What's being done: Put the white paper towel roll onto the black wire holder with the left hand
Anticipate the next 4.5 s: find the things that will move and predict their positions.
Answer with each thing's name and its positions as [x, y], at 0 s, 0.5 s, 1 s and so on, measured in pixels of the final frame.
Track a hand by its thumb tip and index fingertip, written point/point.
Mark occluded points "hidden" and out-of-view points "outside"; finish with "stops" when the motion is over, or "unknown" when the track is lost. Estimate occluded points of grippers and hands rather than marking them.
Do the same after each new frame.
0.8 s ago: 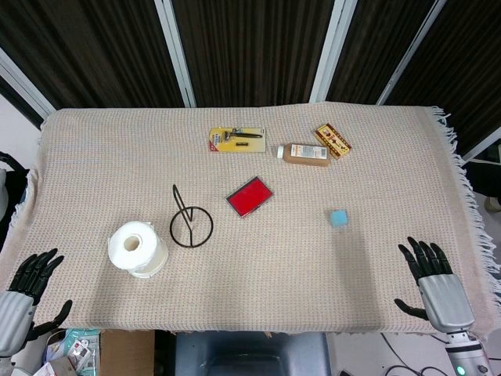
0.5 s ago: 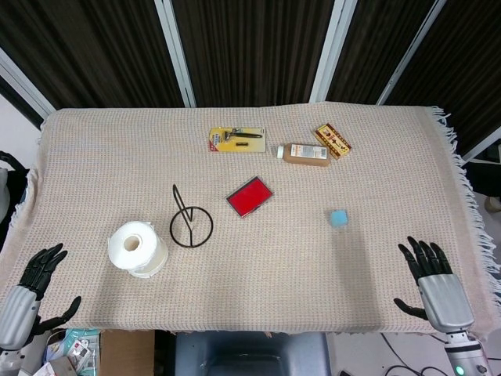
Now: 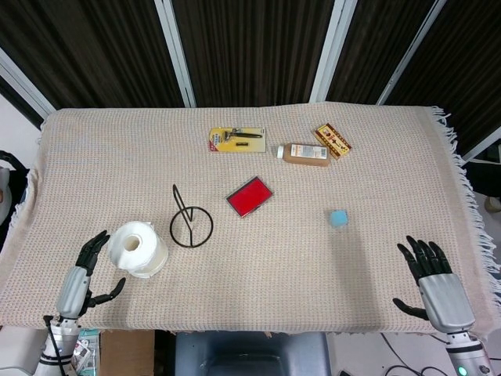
white paper towel roll: [139, 249] [140, 248] [139, 244] [115, 215] [142, 180] [166, 171] [174, 178] [177, 183] [181, 193] [189, 222]
left robot hand: [124, 279]/[109, 236] [140, 272]/[126, 232] [139, 259]/[129, 234] [114, 235]/[97, 211] [141, 205]/[122, 177] [167, 198]/[153, 167] [175, 204]/[164, 174] [178, 209]/[167, 171] [176, 217]/[162, 168] [156, 233]/[143, 187]

